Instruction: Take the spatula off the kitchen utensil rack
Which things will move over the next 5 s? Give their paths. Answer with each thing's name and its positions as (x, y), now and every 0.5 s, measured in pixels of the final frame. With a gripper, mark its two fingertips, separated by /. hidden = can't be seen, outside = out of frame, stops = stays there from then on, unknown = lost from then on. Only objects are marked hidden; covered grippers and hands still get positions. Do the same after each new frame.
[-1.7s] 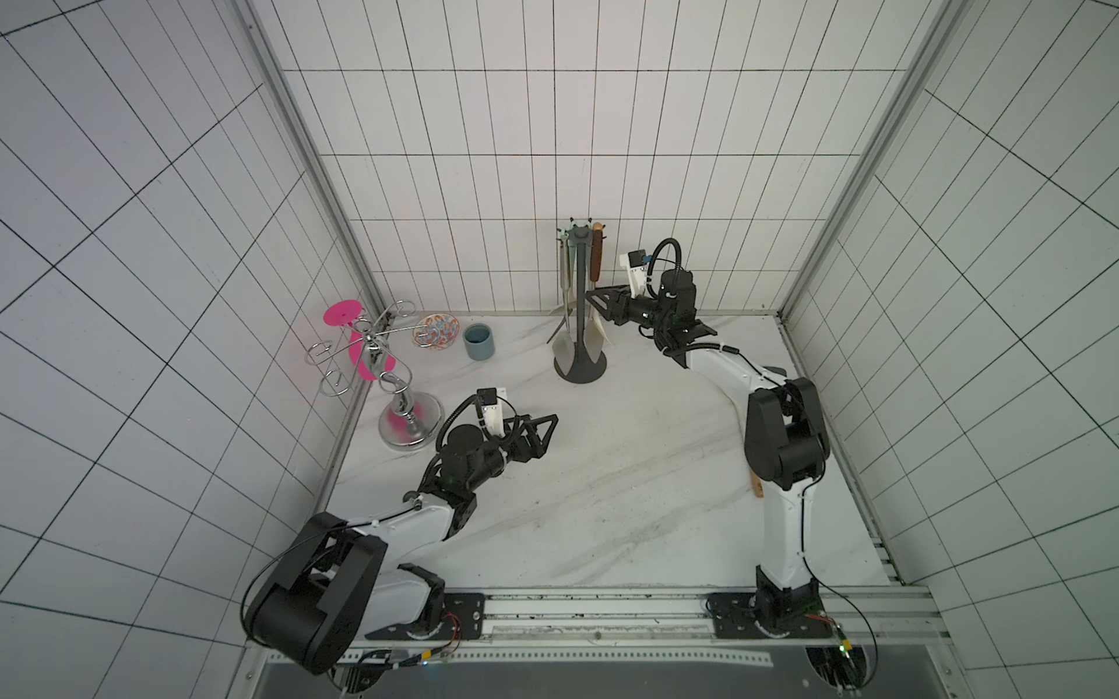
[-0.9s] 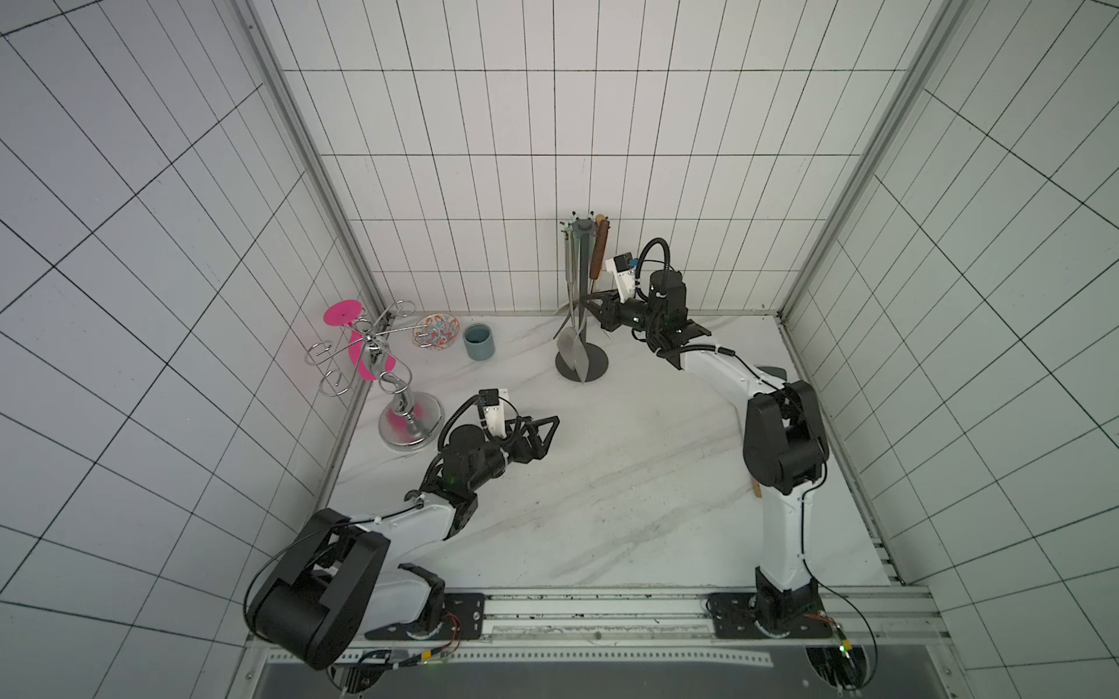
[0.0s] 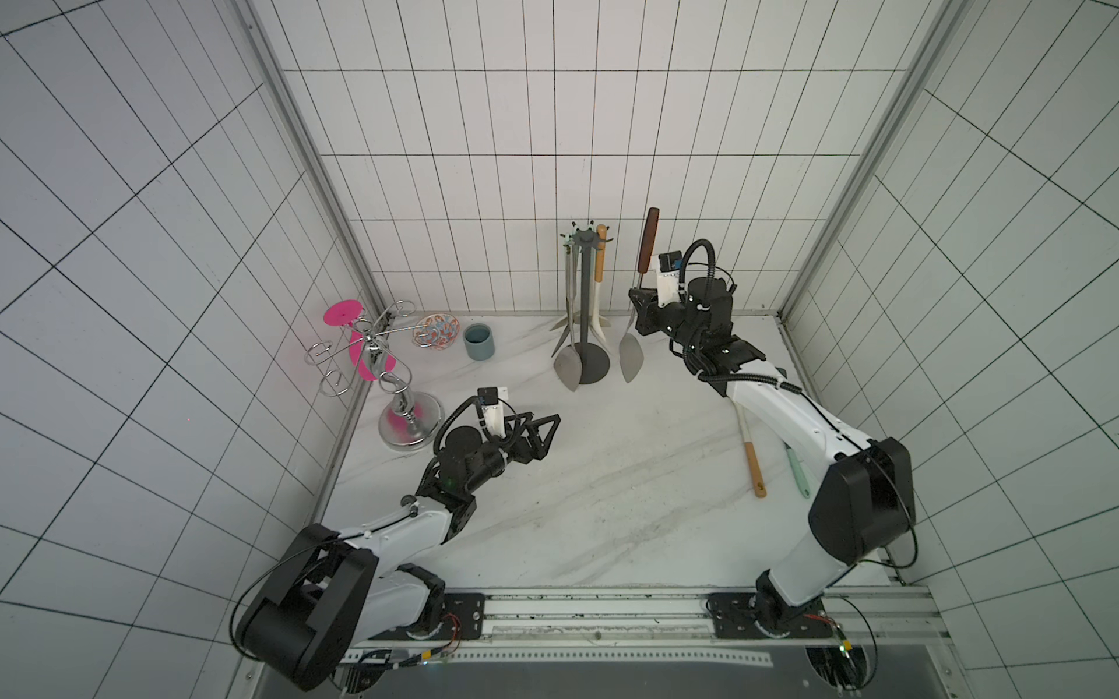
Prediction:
steel spatula with dark brown handle: (640, 297) (632, 360) (626, 413) (626, 428) (621, 435) (615, 447) (615, 456) (615, 457) (614, 456) (614, 456) (619, 422)
robot's left gripper: (532, 415)/(559, 418) (541, 414)/(567, 420) (537, 408)/(558, 409) (552, 418)/(558, 413) (555, 416)/(557, 414) (555, 415)/(556, 414) (553, 418)/(554, 416) (550, 418)/(551, 416) (549, 418)/(551, 416) (548, 417)/(550, 416) (552, 428)/(554, 427)
robot's right gripper: (631, 291)/(634, 290) (643, 366)/(646, 364) (629, 411)/(631, 407) (617, 428)/(618, 424) (611, 435)/(612, 431) (611, 450)/(625, 418) (597, 444)/(639, 426) (585, 431)/(620, 458) (600, 436)/(617, 470) (609, 448)/(620, 470) (623, 426)/(624, 429)

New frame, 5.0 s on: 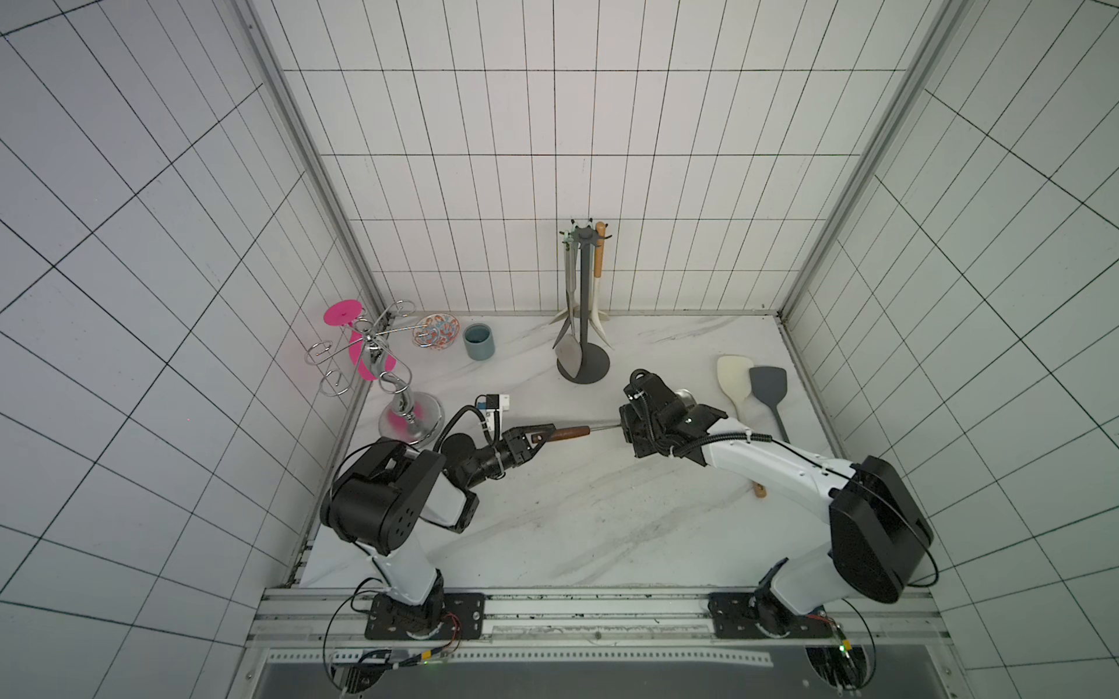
steel spatula with dark brown handle: (615, 423) (668, 412) (708, 442) (720, 434) (714, 428) stops
robot's left gripper: (552, 429)/(554, 427) (551, 420)/(558, 418) (551, 419)/(560, 417) (551, 419)/(560, 417) (551, 418)/(560, 417) (552, 419)/(561, 418) (554, 420)/(564, 419) (553, 417)/(564, 418) (543, 407)/(567, 420) (531, 412)/(563, 422) (550, 421)/(581, 426)
robot's right gripper: (623, 428)/(624, 431) (664, 415)/(665, 417) (708, 435)/(711, 436) (718, 429)/(721, 429) (710, 421)/(712, 421) (707, 421)/(710, 422) (704, 421)/(718, 421) (696, 379)/(734, 379) (658, 413)/(697, 405) (649, 398)/(684, 395) (638, 400)/(661, 398)

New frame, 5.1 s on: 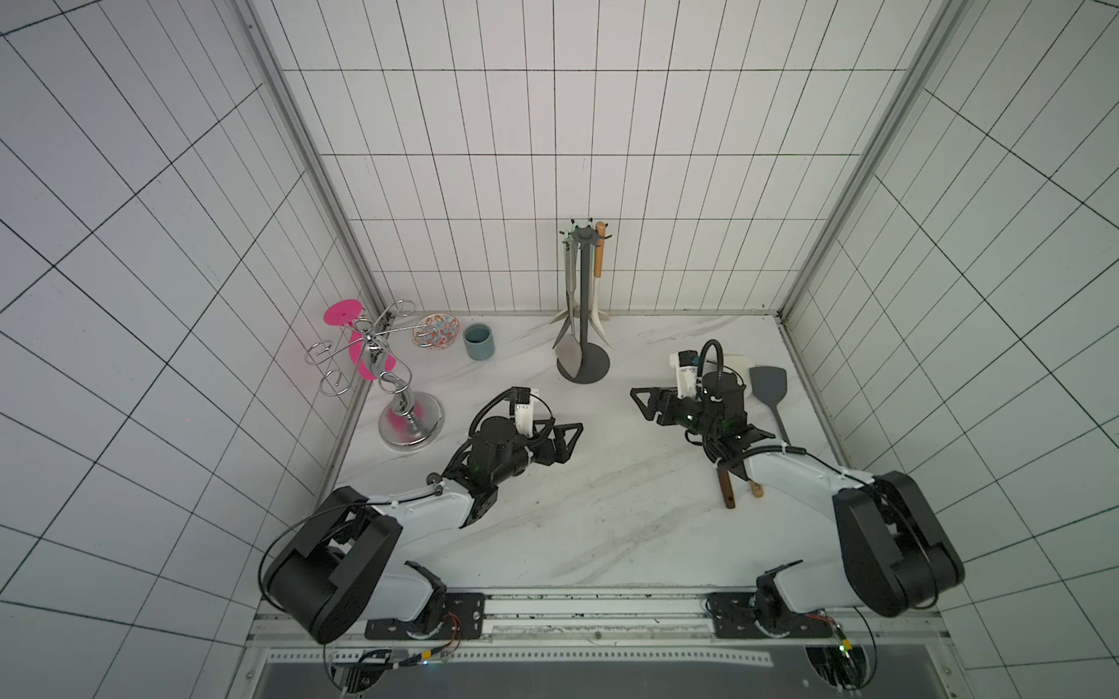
cream spatula with light wooden handle: (598, 288) (598, 288) (598, 288) (598, 288) (602, 289) (609, 290) (630, 286) (655, 302) (674, 340) (684, 364) (679, 375)
robot's left gripper: (552, 423)/(582, 427) (550, 420)/(580, 425) (548, 418)/(579, 423) (548, 417)/(578, 422) (548, 417)/(578, 422) (548, 417)/(578, 422) (548, 417)/(578, 422) (547, 410)/(577, 419) (548, 411)/(578, 421) (540, 408)/(570, 419) (538, 406)/(563, 411)
robot's right gripper: (631, 391)/(651, 391) (609, 313)/(622, 311) (590, 293)/(599, 291) (591, 286)/(602, 283) (589, 286)/(594, 284) (601, 284)/(607, 283) (623, 276)/(629, 275) (646, 281)/(653, 279) (654, 335)/(660, 331) (665, 366)/(671, 362) (666, 378)/(670, 373)

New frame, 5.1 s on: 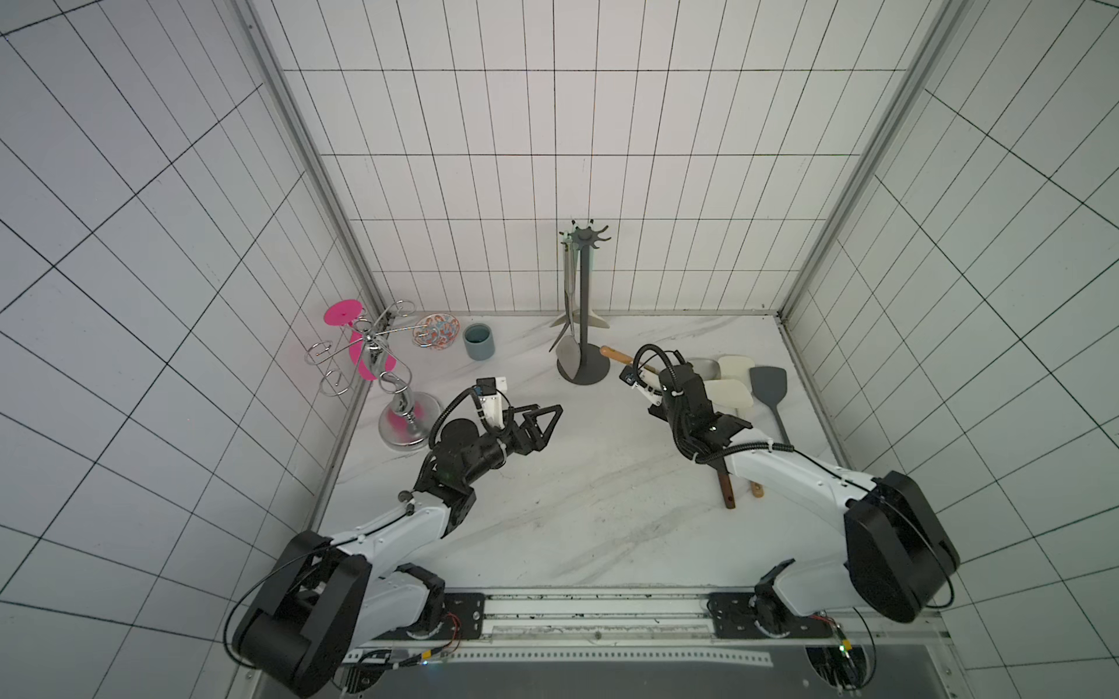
cream spatula with light wooden handle: (678, 377) (642, 397) (627, 402) (618, 405) (622, 409) (626, 426) (622, 421) stops
robot's left gripper: (538, 407)/(561, 409) (552, 416)/(565, 412) (566, 420)/(570, 415) (564, 415)/(565, 414) (568, 419)/(569, 417) (568, 420)/(569, 419) (561, 417)/(563, 417) (554, 415)/(557, 416) (562, 426)/(566, 428) stops
robot's right gripper: (663, 379)/(667, 373) (628, 402)/(630, 396) (605, 407)/(606, 402) (609, 407)/(609, 402) (608, 421)/(613, 396) (608, 446)/(632, 408) (601, 456)/(642, 437) (605, 417)/(639, 430) (599, 399)/(619, 429) (610, 412)/(624, 448) (598, 428)/(603, 442)

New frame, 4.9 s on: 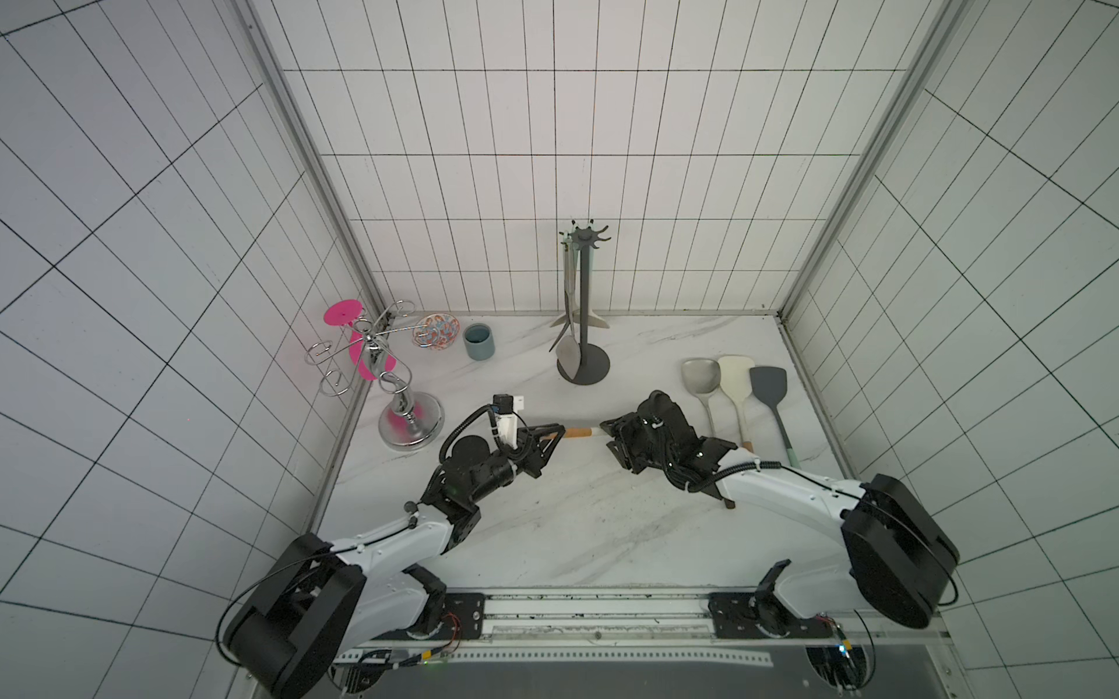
cream spatula with light wooden handle: (617, 426) (610, 412) (642, 420) (683, 428) (693, 445) (680, 441) (675, 433) stops
robot's left gripper: (559, 426)/(563, 428) (558, 432)/(565, 434) (551, 418)/(576, 429) (548, 419)/(575, 426) (545, 420)/(573, 426) (545, 420)/(573, 425) (544, 420)/(573, 425) (545, 420)/(573, 425) (543, 419)/(572, 424) (529, 409)/(561, 416) (523, 410)/(555, 416)
robot's right gripper: (600, 426)/(607, 446) (600, 412)/(601, 417) (644, 398)/(647, 402) (679, 432)/(685, 433) (691, 451)/(697, 450) (682, 445)/(687, 445) (674, 437)/(679, 436) (677, 436)/(682, 436) (669, 422)/(689, 422) (656, 409)/(690, 408) (643, 397)/(676, 394)

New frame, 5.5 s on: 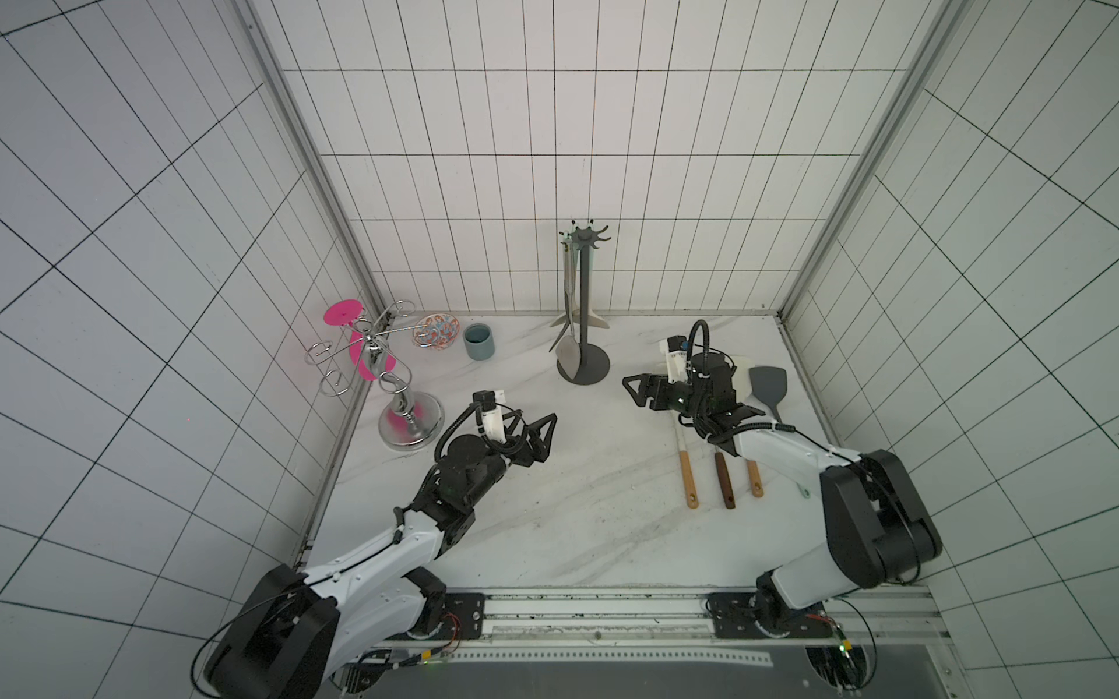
dark grey utensil rack: (584, 306) (584, 306) (584, 306) (582, 306) (574, 310) (554, 320) (525, 339) stops
robot's left gripper: (520, 412)/(554, 417) (507, 412)/(538, 408) (499, 416)/(527, 406) (498, 414)/(525, 405) (499, 414)/(526, 405) (499, 413)/(526, 405) (495, 412)/(522, 403) (492, 412)/(520, 404) (490, 413)/(519, 405) (497, 413)/(526, 408) (501, 415)/(530, 410)
robot's right gripper: (622, 381)/(646, 381) (599, 364)/(616, 365) (581, 350)/(594, 350) (575, 338)/(586, 336) (568, 332)/(580, 330) (543, 343)/(556, 339) (518, 371)/(531, 364) (527, 383)/(543, 375) (546, 404)/(565, 396) (570, 400)/(592, 389) (593, 374)/(611, 368)

